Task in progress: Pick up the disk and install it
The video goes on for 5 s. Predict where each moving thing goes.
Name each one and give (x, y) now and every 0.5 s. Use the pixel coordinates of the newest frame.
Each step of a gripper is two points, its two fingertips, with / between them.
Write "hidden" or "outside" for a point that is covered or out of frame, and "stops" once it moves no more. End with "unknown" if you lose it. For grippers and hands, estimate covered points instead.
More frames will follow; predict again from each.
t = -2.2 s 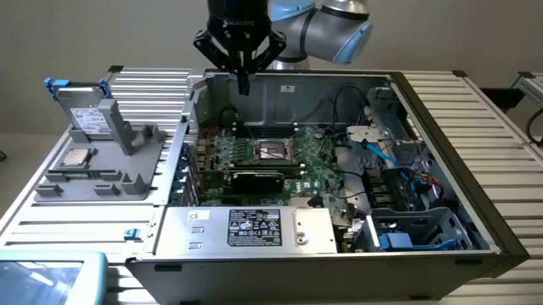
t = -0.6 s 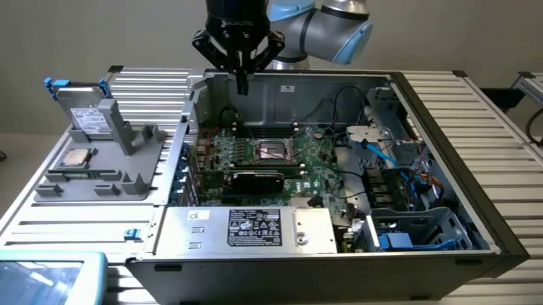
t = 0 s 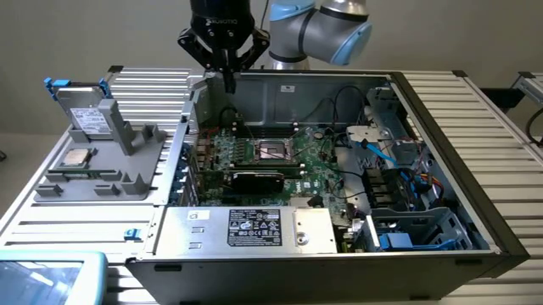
gripper: (226, 91)/(226, 91) (215, 88)/(215, 88) (205, 86)/(204, 86) (194, 84)/(194, 84) (183, 82)/(183, 82) (174, 80)/(173, 80) (163, 78)/(163, 78) (153, 76)/(153, 76) (143, 74)/(142, 74) (132, 72)/(131, 72) (121, 69)/(121, 69)

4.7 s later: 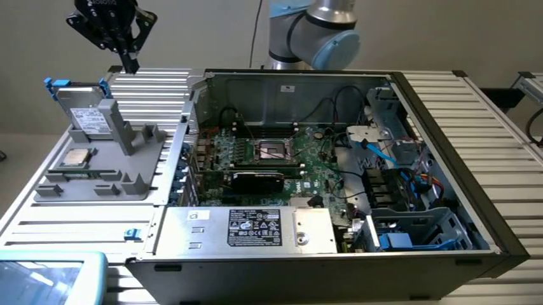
gripper: (127, 71)/(127, 71) (116, 69)/(116, 69) (105, 66)/(105, 66) (95, 64)/(94, 64) (85, 62)/(85, 62) (76, 59)/(76, 59) (67, 56)/(67, 56) (57, 54)/(56, 54) (46, 53)/(46, 53) (39, 52)/(38, 52) (39, 52)/(38, 52)

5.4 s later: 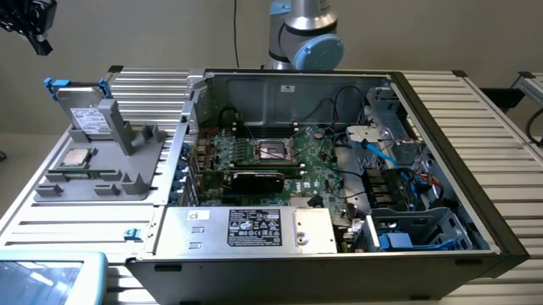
gripper: (39, 52)/(38, 52) (39, 52)/(38, 52) (41, 56)/(40, 56) (43, 61)/(43, 61) (45, 64)/(44, 64) stops

